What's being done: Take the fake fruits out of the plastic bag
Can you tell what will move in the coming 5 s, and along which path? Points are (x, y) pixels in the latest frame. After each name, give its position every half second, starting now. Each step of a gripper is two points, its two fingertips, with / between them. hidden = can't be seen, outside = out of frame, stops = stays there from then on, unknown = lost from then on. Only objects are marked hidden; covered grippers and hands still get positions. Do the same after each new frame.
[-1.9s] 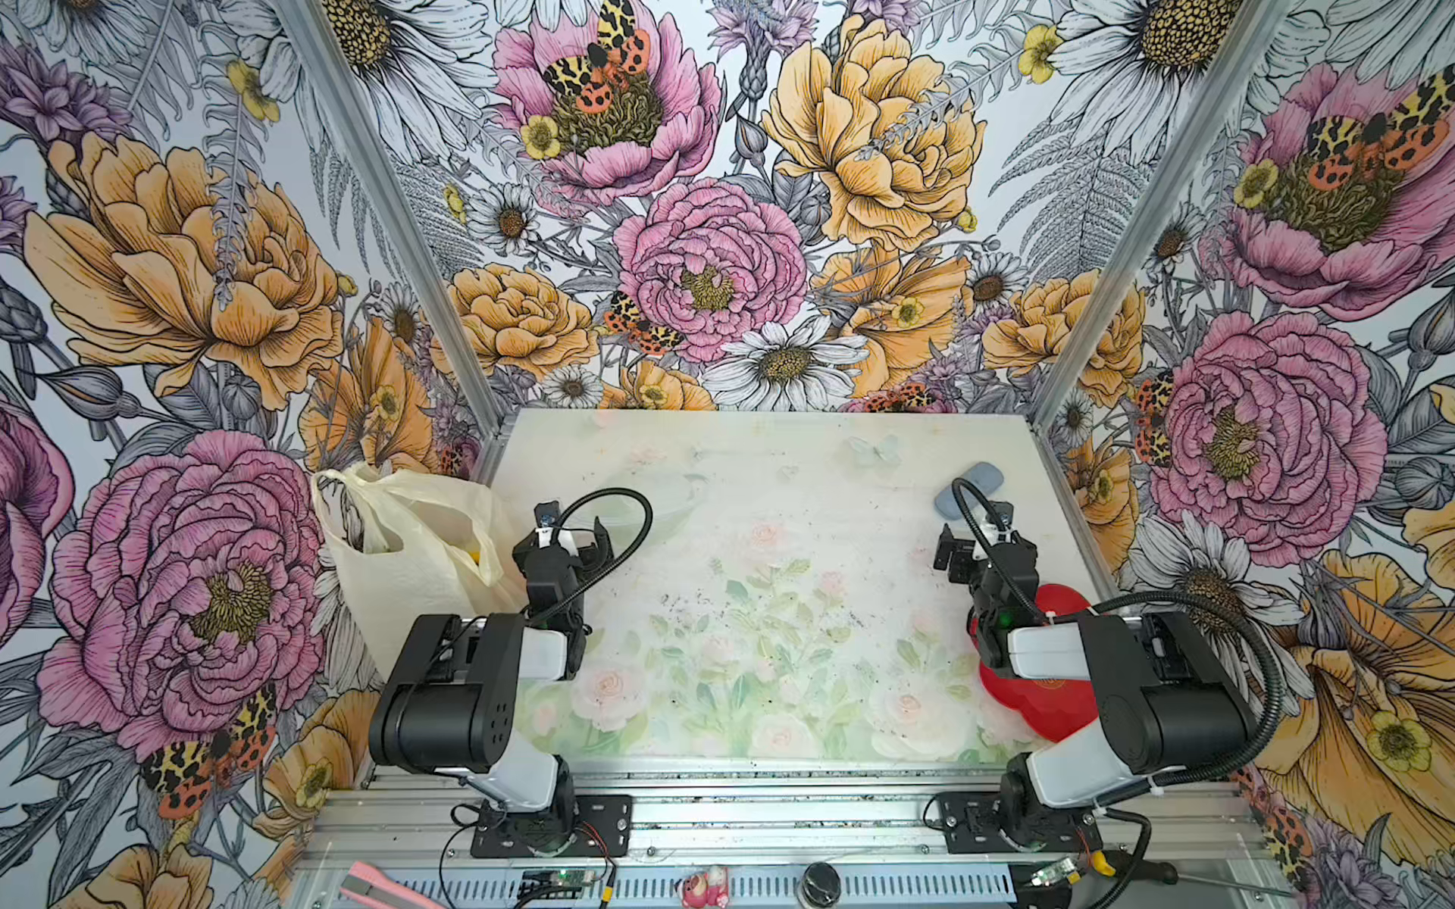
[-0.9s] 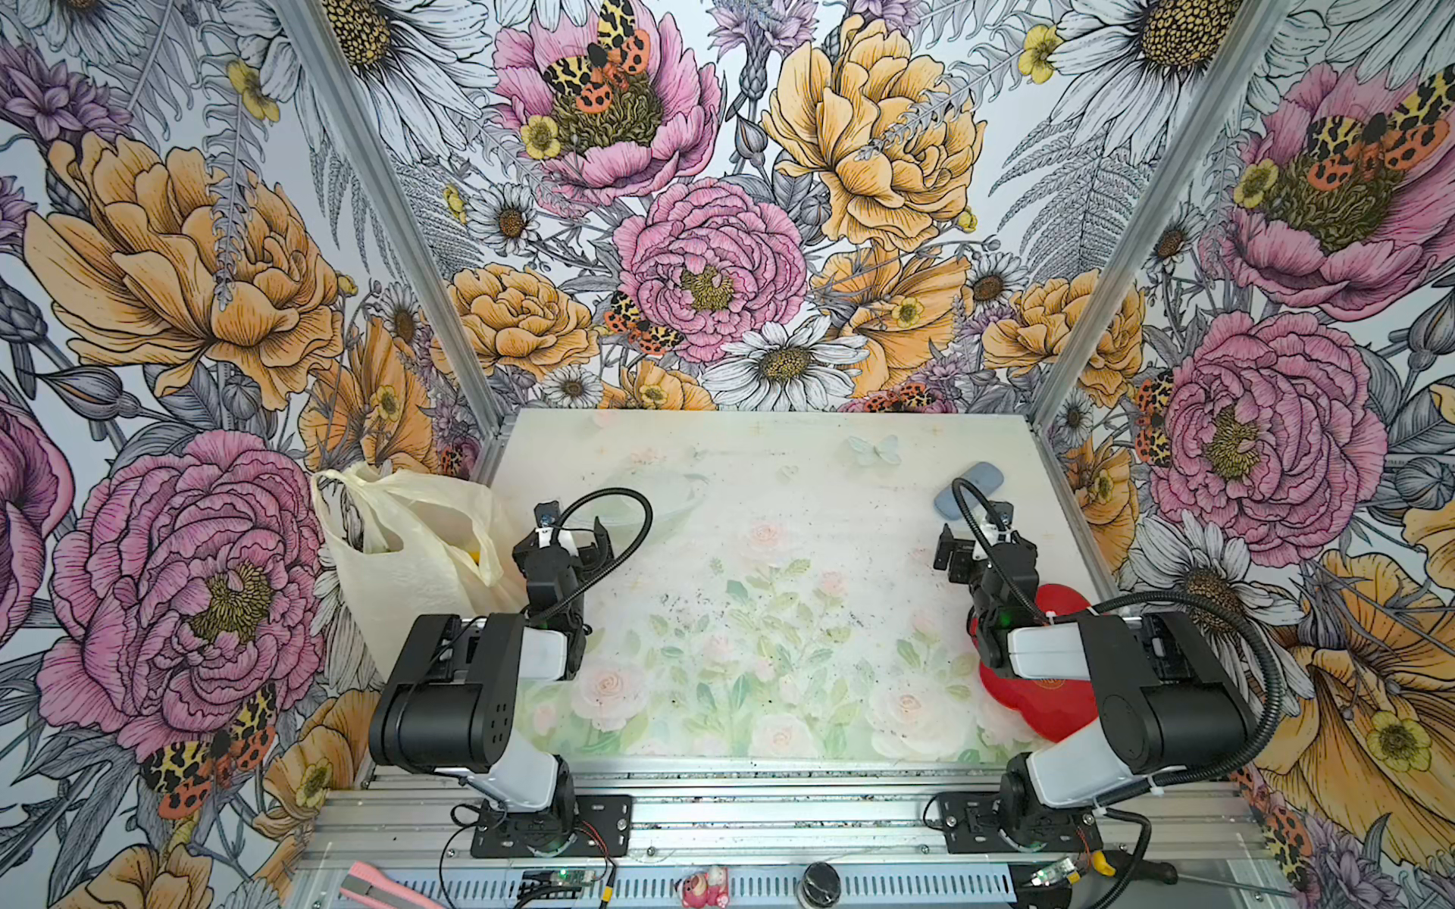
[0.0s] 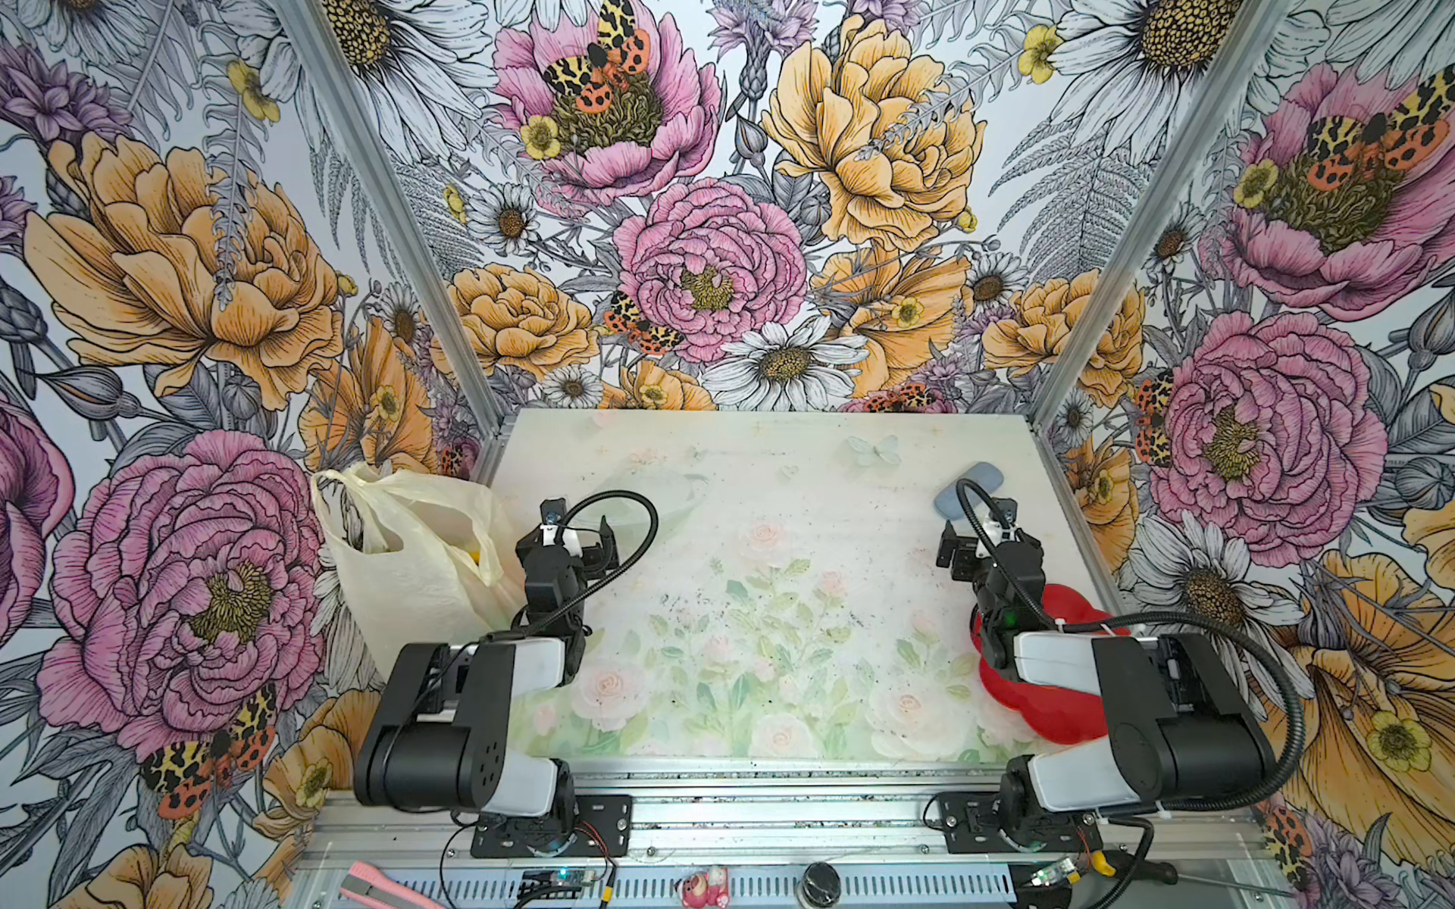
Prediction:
pale yellow plastic bag of fake fruits: (427, 577) (427, 577) (427, 577) (427, 577) (427, 577) (427, 577) (427, 577) (427, 577) (427, 577) (436, 580) (603, 543)
robot's left gripper: (548, 524)/(606, 518) (538, 445)/(600, 424) (489, 506)/(551, 467) (372, 523)/(424, 463) (411, 505)/(416, 499) (546, 448)/(547, 447) (699, 416)/(700, 416) (712, 431)/(730, 428) (375, 520)/(419, 460) (394, 503)/(403, 490) (603, 439)/(604, 438)
robot's right gripper: (950, 524)/(1009, 530) (957, 459)/(1016, 468) (902, 492)/(941, 503) (867, 493)/(905, 496) (859, 505)/(898, 508) (868, 509)/(909, 513) (885, 502)/(928, 508) (894, 508)/(937, 515) (890, 515)/(933, 520) stops

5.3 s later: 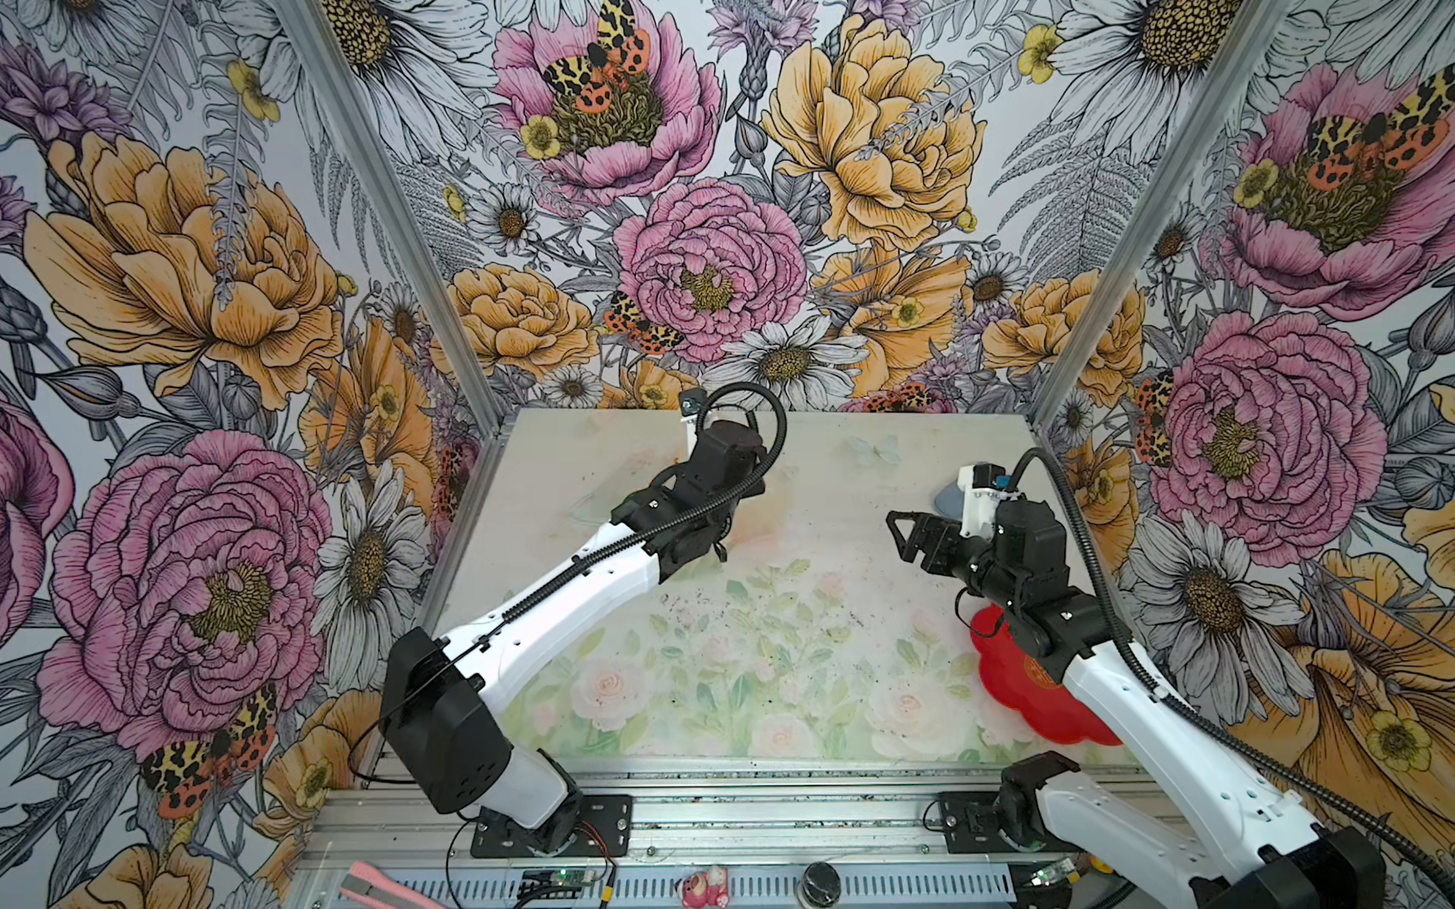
pale yellow plastic bag of fake fruits: (732, 511) (827, 536) (827, 523) (837, 532) (845, 540) (847, 539) (834, 538) (779, 553) (768, 568) stops
robot's left gripper: (728, 449)/(730, 448) (766, 477)/(802, 474) (669, 501)/(726, 490) (738, 493)/(796, 499) (801, 501)/(854, 527) (847, 491)/(879, 504) (745, 453)/(746, 453) (697, 542)/(698, 541) (665, 593)/(704, 584) (741, 575)/(785, 578) (700, 552)/(745, 549)
robot's right gripper: (888, 517)/(930, 527) (816, 545)/(858, 539) (777, 543)/(823, 534) (841, 551)/(841, 551) (856, 561)/(860, 561) (874, 566)/(874, 566) (886, 526)/(887, 526) (850, 559)/(850, 559) (842, 597)/(843, 597) stops

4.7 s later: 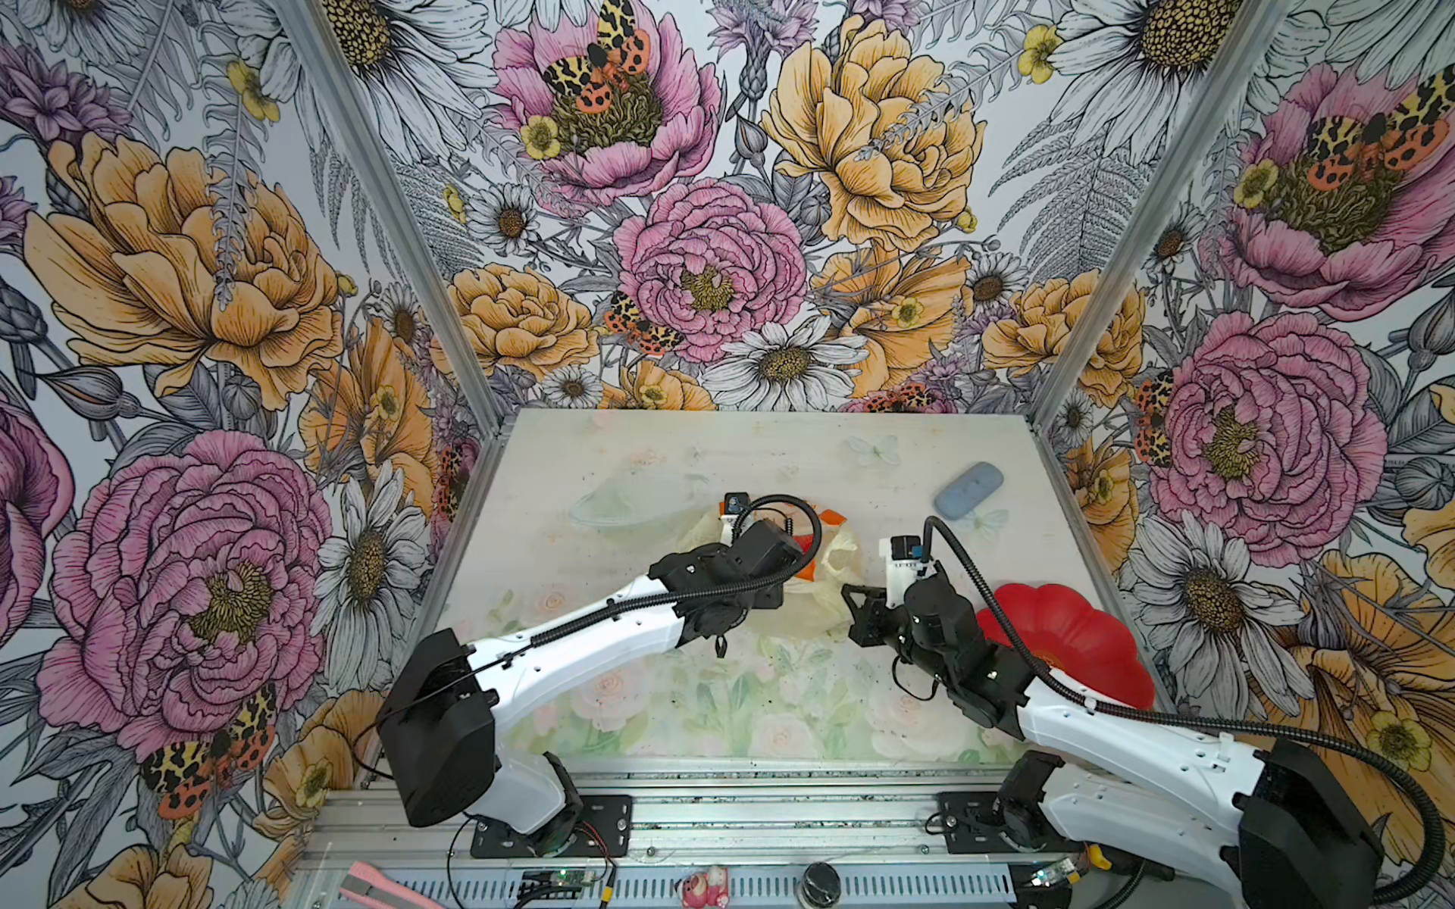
pale yellow plastic bag of fake fruits: (766, 568) (760, 568) (754, 566) (756, 559) (772, 548) (778, 545) (768, 550) (762, 552) (754, 558) (753, 539) (756, 545)
robot's left gripper: (732, 570)/(774, 570) (680, 546)/(730, 541) (660, 553)/(710, 549) (658, 539)/(659, 539) (682, 542)/(683, 542) (689, 535)/(690, 535) (688, 533)/(689, 533) (700, 542)/(701, 542) (693, 547)/(694, 547) (640, 520)/(640, 520) (651, 542)/(670, 535)
robot's right gripper: (842, 591)/(843, 591) (843, 590)/(844, 590) (843, 590)/(844, 590) (864, 557)/(865, 557) (848, 567)/(881, 568) (830, 565)/(880, 552) (806, 533)/(855, 525) (807, 524)/(855, 518) (795, 524)/(800, 524) (820, 489)/(820, 489) (837, 509)/(838, 510)

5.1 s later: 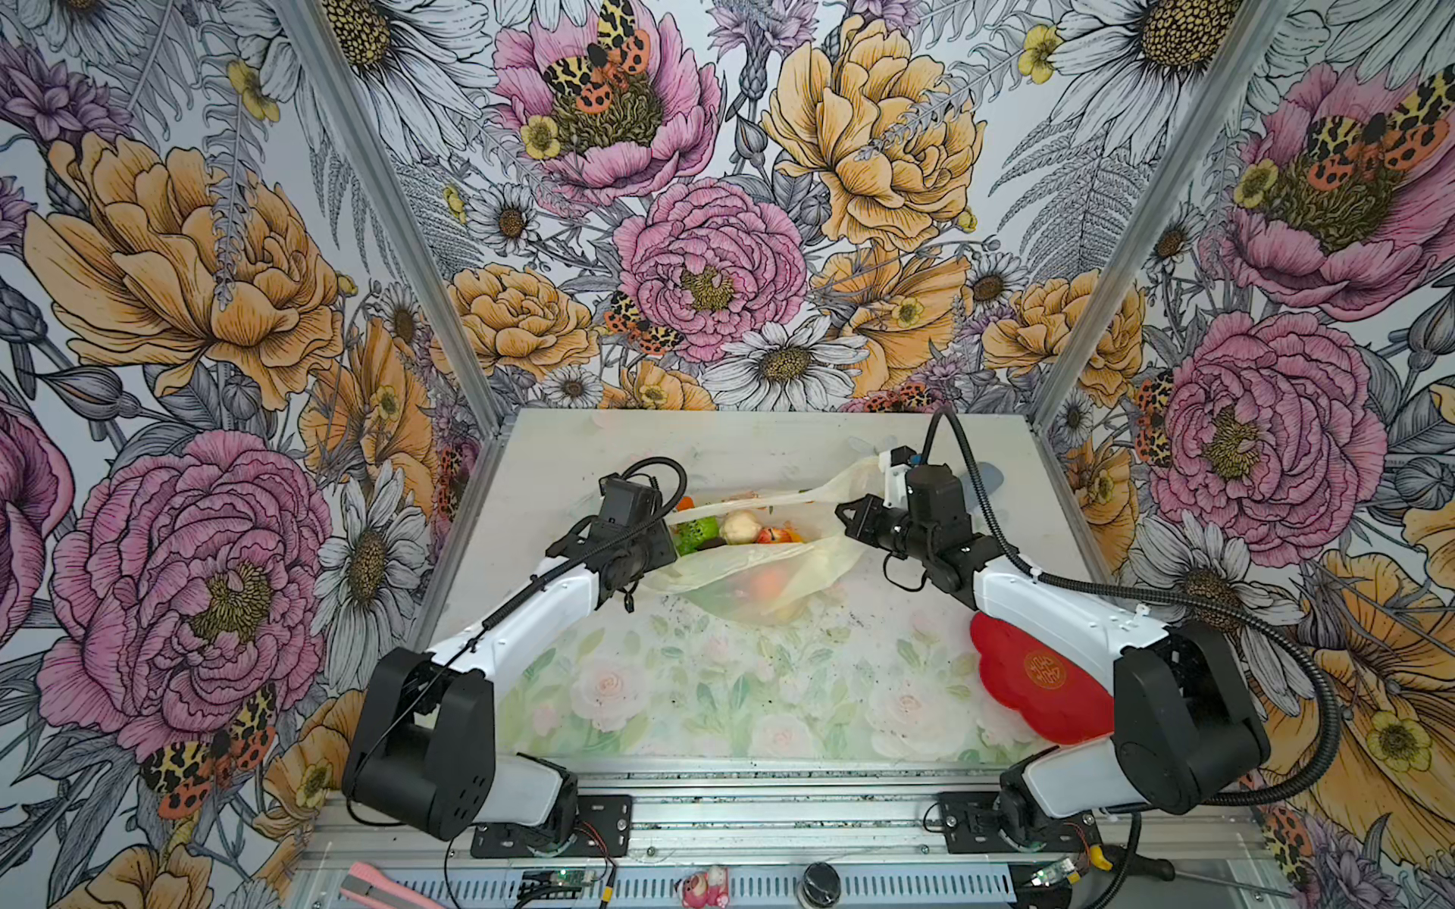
robot's left gripper: (637, 550)/(669, 540) (638, 593)/(671, 582) (651, 597)/(651, 597) (707, 589)/(708, 589) (715, 585)/(717, 585) (702, 578)/(703, 578) (674, 567)/(674, 567) (665, 576)/(698, 561) (665, 570)/(708, 548) (685, 571)/(729, 554) (674, 548)/(725, 534)
robot's right gripper: (837, 510)/(837, 510) (839, 528)/(839, 528) (837, 504)/(837, 504) (820, 486)/(840, 492) (810, 518)/(848, 524) (816, 538)/(825, 539) (824, 591)/(824, 591) (824, 576)/(825, 576) (792, 582)/(793, 582) stops

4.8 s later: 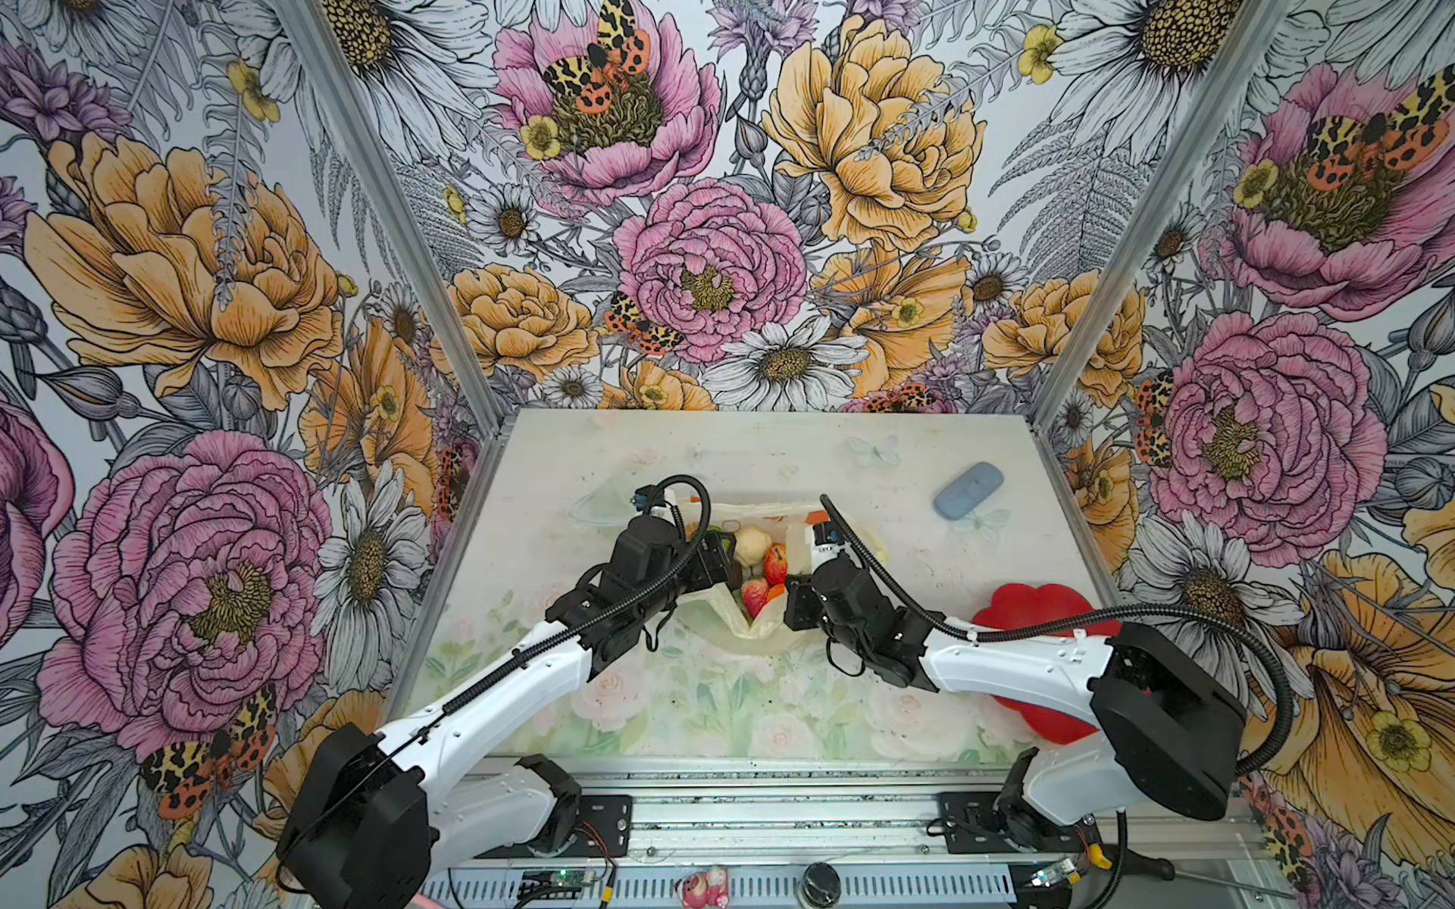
pale yellow plastic bag of fake fruits: (755, 573) (750, 573) (750, 554) (763, 538) (775, 523) (783, 515) (785, 514) (786, 514) (787, 514) (779, 516) (771, 519)
robot's left gripper: (690, 551)/(735, 539) (659, 559)/(698, 547) (638, 583)/(639, 582) (687, 579)/(688, 579) (718, 585)/(718, 585) (727, 575)/(729, 574) (732, 562)/(741, 553) (695, 588)/(725, 566) (697, 576)/(715, 564) (705, 573)/(706, 573) (686, 575)/(687, 574)
robot's right gripper: (786, 581)/(787, 581) (780, 574)/(780, 574) (804, 544)/(805, 544) (806, 520)/(823, 525) (789, 568)/(824, 580) (741, 606)/(753, 611) (740, 610)/(740, 610) (743, 605)/(744, 605) (728, 620)/(728, 620) (738, 585)/(738, 585) (747, 587)/(776, 587)

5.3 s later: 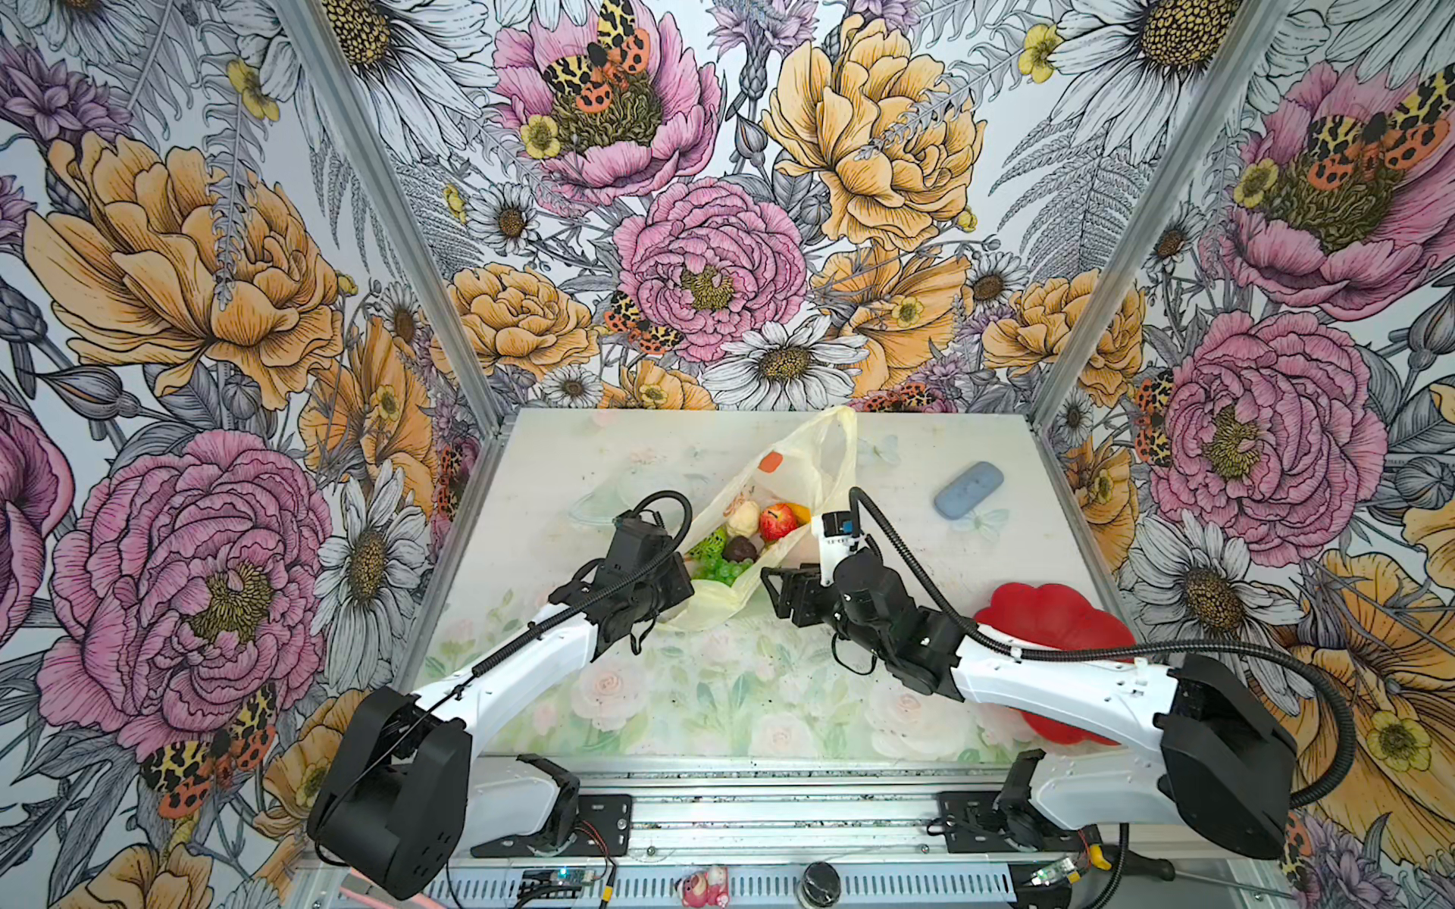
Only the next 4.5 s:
pale yellow plastic bag of fake fruits: (771, 520) (766, 532) (750, 534) (730, 530) (736, 559) (739, 559) (740, 546) (741, 531) (740, 536) (731, 543)
robot's left gripper: (683, 578)/(684, 578) (686, 577)/(687, 577) (680, 590)/(681, 590) (626, 540)/(627, 540) (660, 623)/(661, 623) (664, 605)/(665, 605) (693, 618)/(693, 618) (699, 615)/(700, 614) (698, 604)/(699, 604) (670, 605)/(671, 604)
robot's right gripper: (764, 572)/(801, 569) (786, 497)/(831, 499) (809, 523)/(816, 523) (778, 478)/(778, 479) (789, 536)/(812, 541) (774, 543)/(814, 537) (697, 506)/(724, 499) (719, 534)/(746, 527) (782, 581)/(804, 578) (789, 580)/(805, 578)

